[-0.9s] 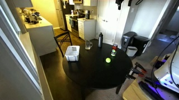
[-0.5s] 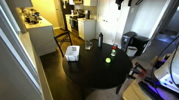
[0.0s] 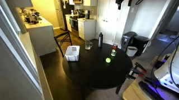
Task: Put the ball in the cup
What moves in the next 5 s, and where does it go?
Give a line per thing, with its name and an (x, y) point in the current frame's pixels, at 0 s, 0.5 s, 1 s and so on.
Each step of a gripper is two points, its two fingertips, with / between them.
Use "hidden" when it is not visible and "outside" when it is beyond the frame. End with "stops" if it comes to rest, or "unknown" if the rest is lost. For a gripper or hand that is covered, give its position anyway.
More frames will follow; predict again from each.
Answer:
gripper: (129, 6)/(120, 9) (127, 10)/(119, 12) (119, 23)/(111, 24) (115, 30)/(108, 32) (117, 32)/(111, 36) (117, 34)/(112, 38) (117, 34)/(112, 38) (114, 43)/(108, 45) (110, 50)/(104, 51) (107, 55)/(101, 56) (108, 58)/(102, 58)

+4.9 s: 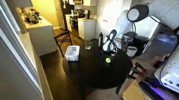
yellow-green tennis ball: (108, 60) (108, 60) (108, 60) (109, 60) (108, 58) (107, 55) (107, 50) (112, 46) (116, 43) (118, 42) (118, 42)
gripper: (108, 58)/(102, 58) (110, 58)/(104, 58) (111, 59)/(105, 60) (112, 60)/(107, 61) (110, 59)/(106, 60) (108, 55)/(104, 56) (109, 50)/(105, 51) (114, 46)/(110, 46) (118, 43)/(113, 43) (120, 42)/(116, 43) (120, 43)/(115, 43)

